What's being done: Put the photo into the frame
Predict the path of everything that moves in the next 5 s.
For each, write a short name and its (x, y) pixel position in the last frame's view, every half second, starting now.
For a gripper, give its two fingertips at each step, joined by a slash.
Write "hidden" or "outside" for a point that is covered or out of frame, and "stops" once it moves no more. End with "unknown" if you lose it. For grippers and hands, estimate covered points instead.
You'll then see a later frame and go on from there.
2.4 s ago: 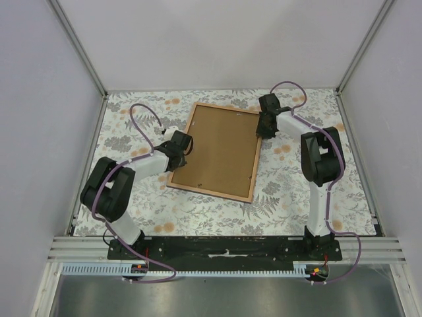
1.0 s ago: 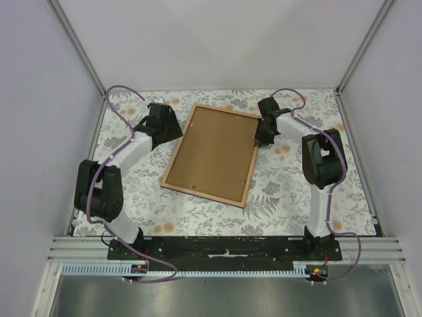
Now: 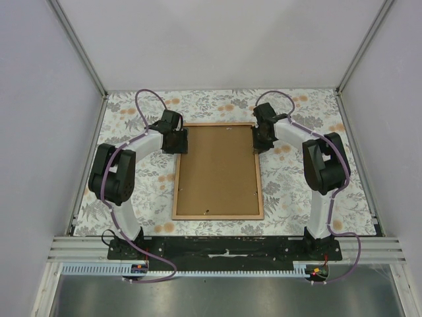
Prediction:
robot's left gripper: (174, 153)/(186, 153) (174, 152)/(185, 152) (175, 152)/(185, 152) (176, 149)/(185, 149) (178, 148)/(182, 148) (178, 148)/(182, 148) (177, 147)/(181, 147) (176, 147)/(182, 147) (176, 147)/(181, 147) (177, 147)/(181, 147) (165, 147)/(183, 146)

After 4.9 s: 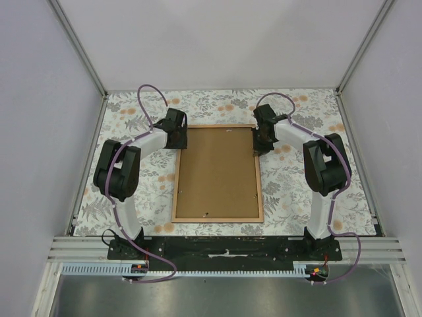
picture frame with photo: (218, 171) (221, 169) (223, 164) (226, 158) (226, 157) (223, 157) (228, 163) (224, 169) stops
robot's left gripper: (170, 147)/(183, 147) (158, 159)/(177, 151) (168, 201)/(185, 187) (172, 202)/(186, 189) (175, 192)/(182, 184) (174, 179)/(174, 179) (170, 161)/(170, 161) (169, 153)/(169, 153) stops
robot's right gripper: (257, 155)/(258, 155) (264, 154)/(265, 154) (263, 154)/(263, 154) (266, 153)/(266, 153) (266, 154)/(266, 154) (263, 156)/(268, 159) (264, 146)/(278, 152) (263, 156)/(279, 158) (267, 172)/(280, 173) (269, 173)/(278, 174) (272, 173)/(276, 173)

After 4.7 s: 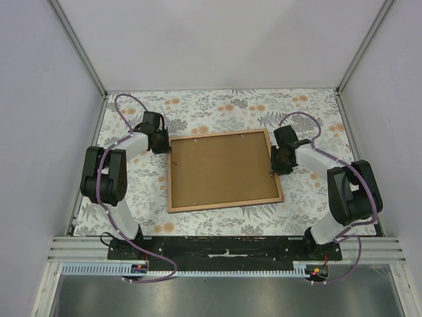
robot's left gripper: (169, 151)/(169, 151) (169, 151)/(169, 151) (168, 151)/(168, 151) (158, 151)/(170, 147) (163, 163)/(176, 160) (164, 164)/(175, 161) (166, 163)/(170, 161) stops

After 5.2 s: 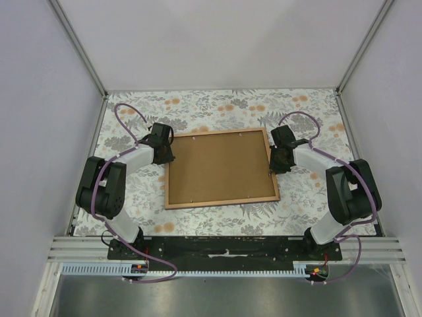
picture frame with photo: (221, 167) (221, 167) (220, 166) (220, 165) (220, 165) (220, 164) (220, 162) (220, 162) (221, 159) stops
robot's left gripper: (166, 161)/(170, 160) (164, 158)/(172, 156) (183, 151)/(192, 153) (216, 168)/(226, 176) (233, 182)/(242, 196) (252, 199)/(257, 217) (252, 196)/(256, 209) (252, 189)/(255, 199) (251, 190)/(251, 191) (252, 186)/(252, 187) (252, 186)/(252, 187)
robot's right gripper: (272, 172)/(274, 172) (272, 172)/(274, 172) (271, 171)/(273, 171) (271, 170)/(273, 170) (271, 170)/(273, 170) (272, 167)/(274, 167) (272, 167)/(274, 167) (273, 167)/(275, 167) (272, 164)/(274, 164) (272, 161)/(274, 162) (272, 160)/(274, 160)

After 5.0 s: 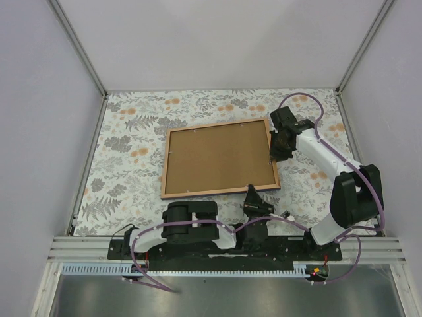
picture frame with photo: (220, 157) (222, 157) (222, 151) (220, 149) (220, 148) (219, 146) (214, 144) (213, 143) (214, 147) (217, 152) (219, 154)
robot's left gripper: (252, 186)/(252, 187) (253, 187)/(253, 188) (249, 182)/(250, 185) (246, 174)/(248, 177) (245, 173)/(247, 175) (244, 168)/(245, 170) (241, 164)/(242, 166) (238, 159)/(241, 161) (235, 159)/(240, 162) (239, 167)/(243, 170) (241, 170)/(245, 173)
robot's right gripper: (272, 160)/(274, 160) (273, 159)/(275, 160) (272, 158)/(274, 159) (270, 160)/(272, 160) (270, 159)/(272, 159) (267, 155)/(276, 157) (269, 138)/(289, 144) (262, 115)/(277, 124) (261, 94)/(275, 103) (253, 98)/(265, 104) (255, 104)/(267, 109)

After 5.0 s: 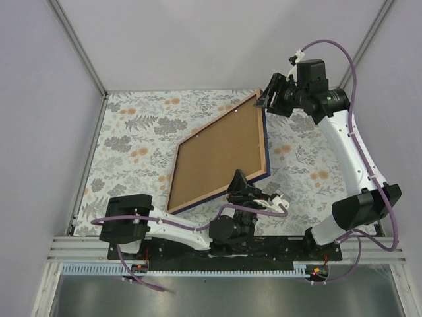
picture frame with photo: (219, 154) (219, 155) (227, 153) (230, 153) (228, 151) (227, 135) (224, 126) (228, 131) (240, 149) (240, 157) (238, 163)
robot's left gripper: (241, 170)/(245, 173) (242, 171)/(247, 174) (242, 171)/(251, 178) (227, 172)/(235, 178) (219, 172)/(224, 174) (219, 162)/(224, 164) (215, 100)/(220, 100) (206, 108)/(208, 106) (216, 125)/(216, 122) (217, 138)/(217, 136) (214, 144)/(215, 142)
robot's right gripper: (255, 104)/(267, 109) (257, 110)/(259, 111) (263, 109)/(266, 111) (268, 115)/(271, 117) (267, 115)/(270, 118) (274, 85)/(292, 96) (310, 73)/(334, 87) (292, 97)/(313, 108) (281, 115)/(301, 124) (275, 131)/(293, 139) (271, 139)/(287, 147)

